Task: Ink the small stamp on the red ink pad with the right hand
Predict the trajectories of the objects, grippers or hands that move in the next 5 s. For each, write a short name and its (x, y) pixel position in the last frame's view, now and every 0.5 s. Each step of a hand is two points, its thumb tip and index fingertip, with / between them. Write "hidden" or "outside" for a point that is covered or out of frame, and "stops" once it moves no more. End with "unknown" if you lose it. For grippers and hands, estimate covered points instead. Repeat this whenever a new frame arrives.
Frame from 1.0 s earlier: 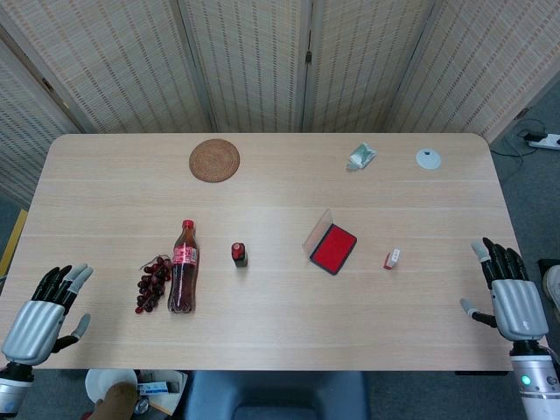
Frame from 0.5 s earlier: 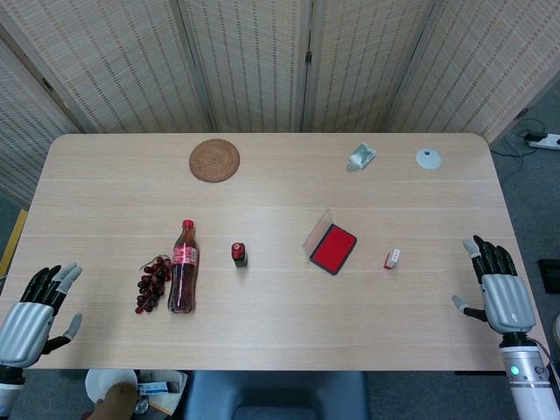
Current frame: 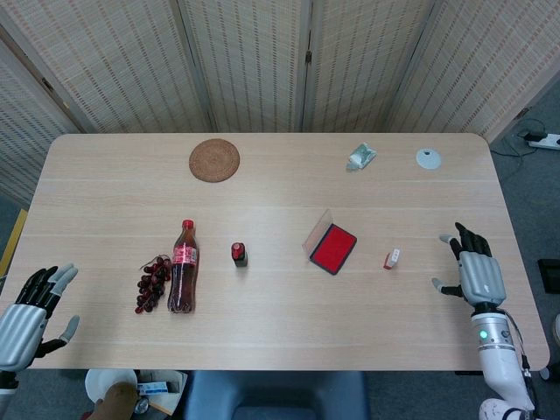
small white and red stamp: (392, 258) (392, 258) (392, 258) (392, 258) (391, 258) (391, 258) (391, 258) (390, 257) (383, 250) (361, 244) (347, 242)
left robot hand: (76, 317)/(76, 270) (66, 320)/(62, 271) (59, 322)/(54, 272) (53, 321)/(47, 271) (49, 321)/(41, 271) (48, 322)/(39, 273) (47, 323)/(39, 274) (49, 323)/(41, 274) (51, 322)/(42, 273) (48, 320)/(39, 271) (42, 320)/(31, 271)
right robot hand: (433, 280)/(440, 237) (408, 273)/(414, 239) (407, 270)/(415, 240) (394, 266)/(402, 240) (389, 265)/(395, 243) (389, 264)/(394, 248) (389, 264)/(394, 249) (389, 264)/(393, 249) (381, 256)/(386, 241) (360, 250)/(365, 234) (344, 248)/(349, 233)

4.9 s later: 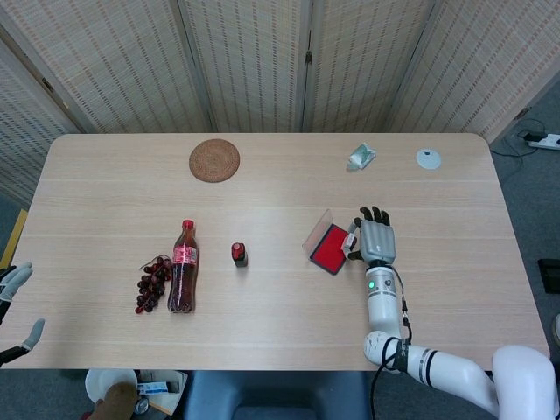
small white and red stamp: (347, 242) (344, 242) (342, 242) (345, 240) (369, 251) (375, 256) (375, 258) (376, 259) stops
right robot hand: (345, 249)/(350, 233) (341, 248)/(346, 232) (340, 248)/(344, 232) (343, 247)/(347, 232) (368, 258)/(373, 242) (373, 263)/(379, 247) (374, 264)/(379, 248) (374, 265)/(379, 249) (376, 267)/(381, 250) (379, 269)/(383, 251) (380, 269)/(382, 242)

